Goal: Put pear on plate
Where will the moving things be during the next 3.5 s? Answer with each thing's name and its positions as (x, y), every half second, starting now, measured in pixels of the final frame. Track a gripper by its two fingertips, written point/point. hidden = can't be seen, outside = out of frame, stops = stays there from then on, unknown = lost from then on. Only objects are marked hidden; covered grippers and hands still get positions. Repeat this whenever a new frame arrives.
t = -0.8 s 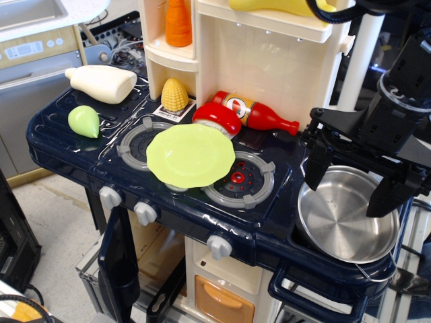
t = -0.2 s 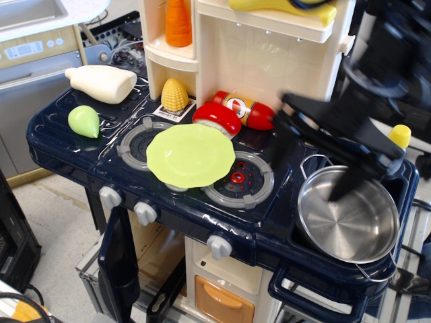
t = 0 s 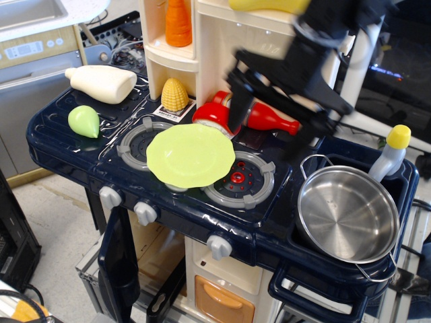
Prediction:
green toy pear: (84, 121) (84, 121) (84, 121) (84, 121) (80, 120) (102, 96) (170, 119) (204, 149)
black robot gripper: (232, 131)/(286, 159) (135, 85)/(186, 105) (89, 99)/(139, 110) (63, 118)/(112, 123) (54, 127)/(100, 131) (78, 104)/(123, 108) (147, 133)/(191, 131) (178, 154)/(226, 149)

